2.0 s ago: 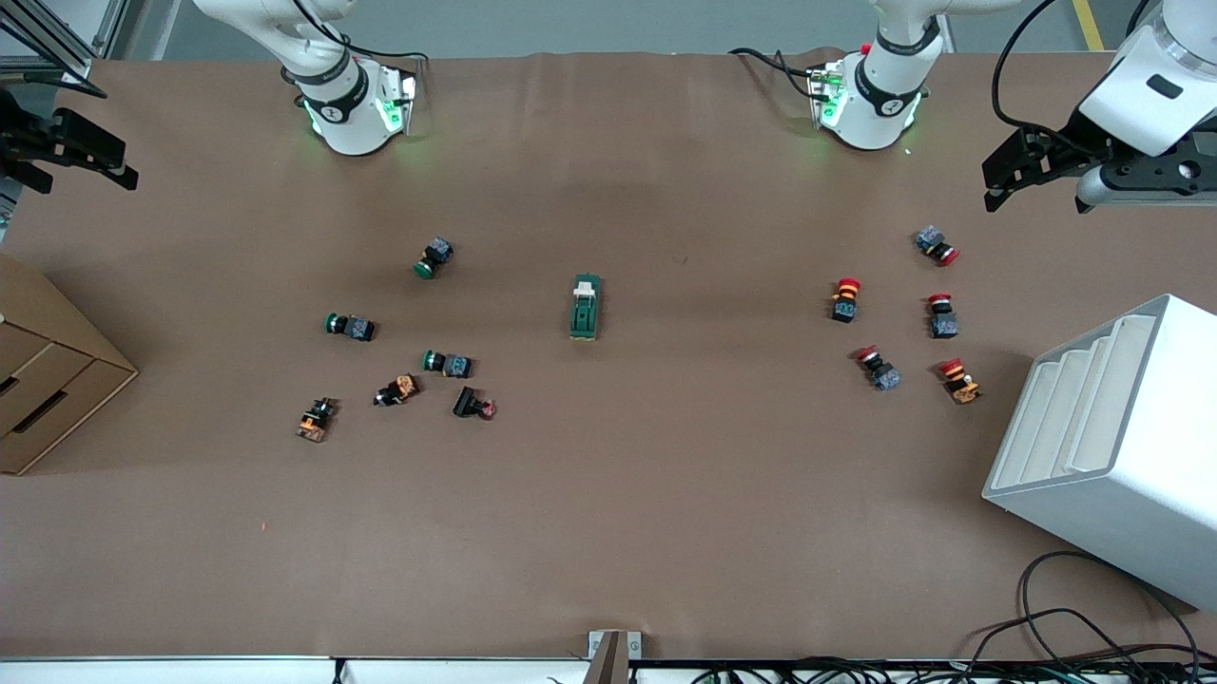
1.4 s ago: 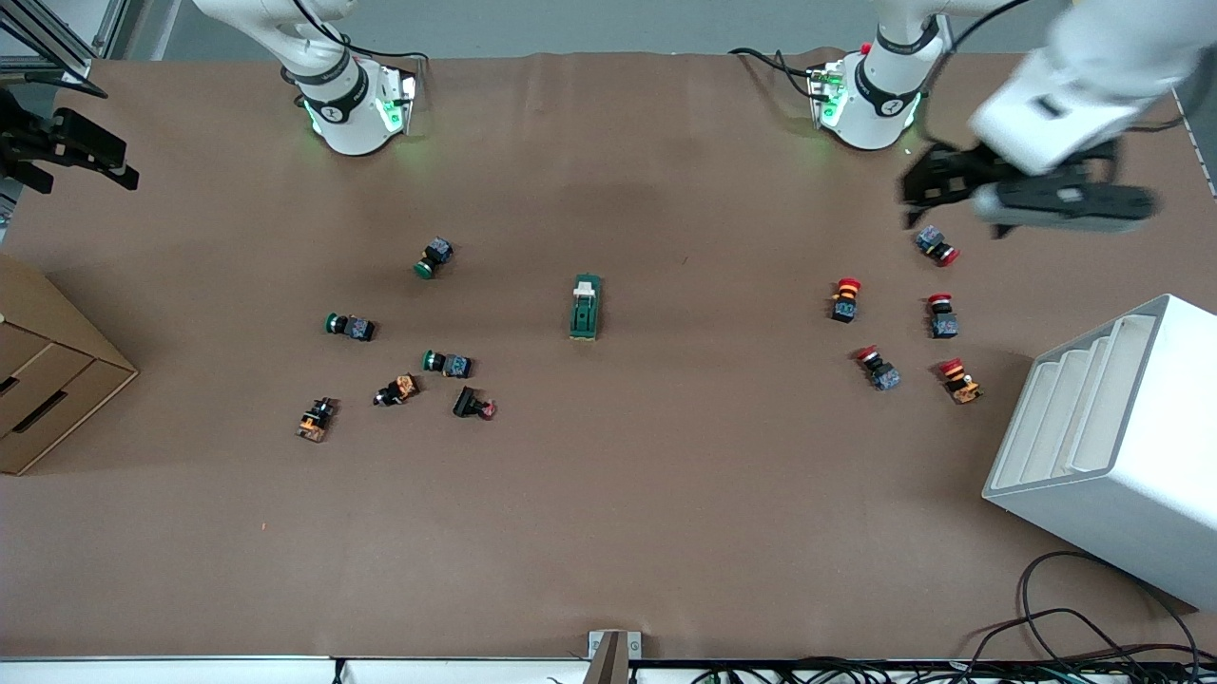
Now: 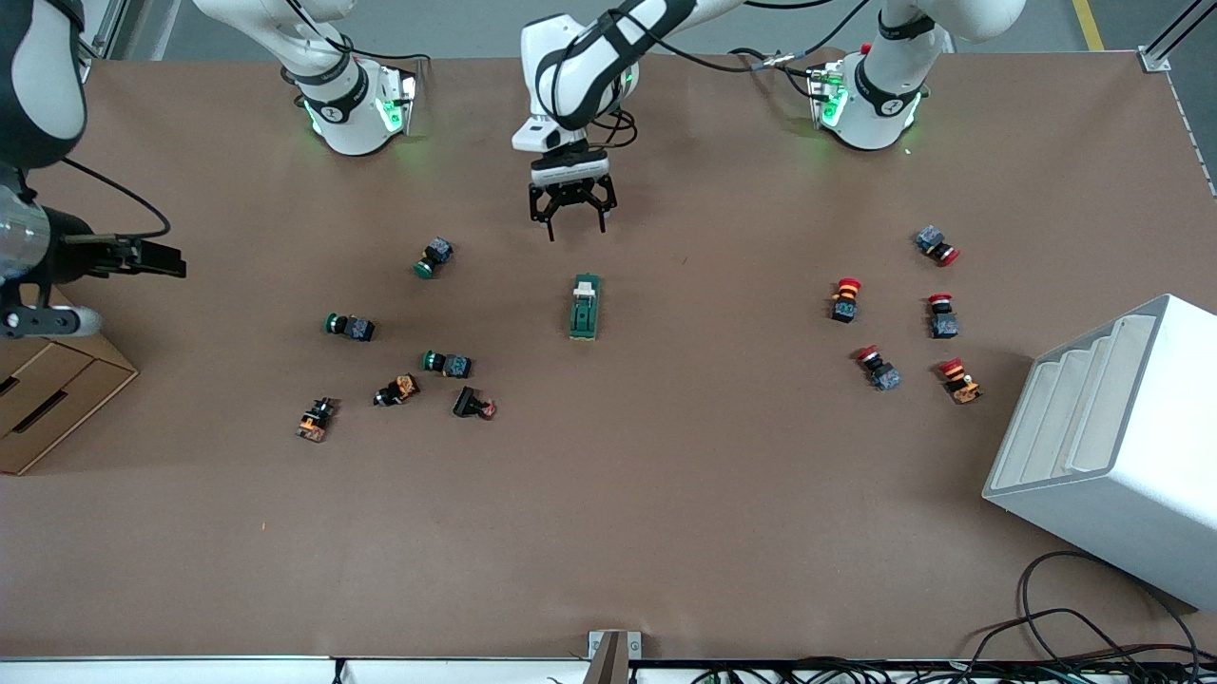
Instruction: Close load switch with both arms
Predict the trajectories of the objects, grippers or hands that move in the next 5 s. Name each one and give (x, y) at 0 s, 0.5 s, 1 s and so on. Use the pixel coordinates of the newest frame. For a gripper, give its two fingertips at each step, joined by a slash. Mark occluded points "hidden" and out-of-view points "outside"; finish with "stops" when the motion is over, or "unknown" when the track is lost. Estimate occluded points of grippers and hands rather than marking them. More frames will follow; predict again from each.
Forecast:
robot's left gripper: (554, 240)/(600, 232) (567, 253)/(612, 254) (577, 272)/(620, 273) (571, 273)/(615, 274) stops
robot's right gripper: (111, 270)/(182, 270) (233, 267)/(294, 282) (396, 285)/(442, 308) (511, 280)/(548, 303) (572, 273)/(603, 294) (581, 272)/(611, 294) (583, 281)/(611, 303) (591, 296)/(617, 320) (591, 296)/(617, 321) (590, 296)/(617, 323) (582, 318)/(608, 350)

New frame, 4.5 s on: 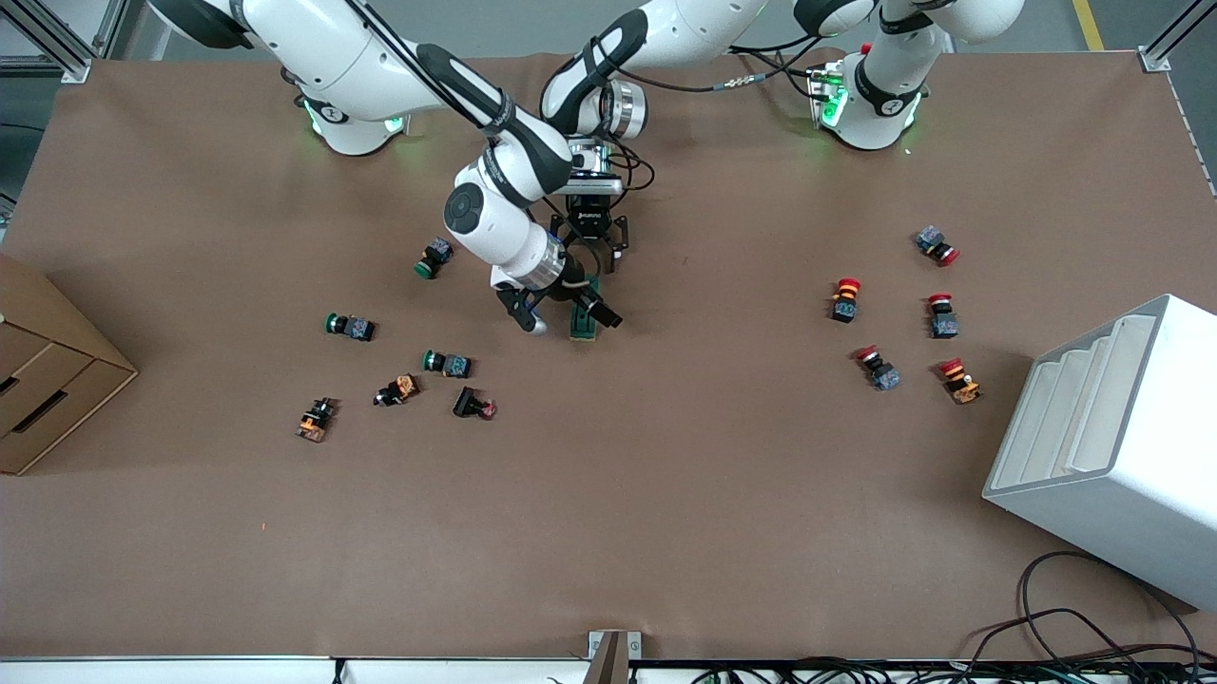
white lever of green load switch: (582, 304) (582, 312) (582, 321) (582, 329) stops
robot's left gripper: (566, 272)/(610, 273) (565, 273)/(609, 273) (565, 272)/(609, 273) (565, 272)/(609, 273) (563, 272)/(607, 273) (567, 271)/(611, 267) (532, 252)/(581, 241) (568, 296)/(628, 274) (752, 325)/(826, 302) (965, 261)/(1049, 252) (1051, 220)/(1134, 217)
robot's right gripper: (590, 296)/(617, 322) (582, 318)/(608, 349) (582, 319)/(609, 350) (577, 325)/(604, 355) (575, 340)/(603, 370) (471, 361)/(513, 384) (303, 357)/(359, 358) (146, 316)/(213, 314) (96, 282)/(169, 283) (78, 283)/(155, 284) (56, 282)/(137, 281)

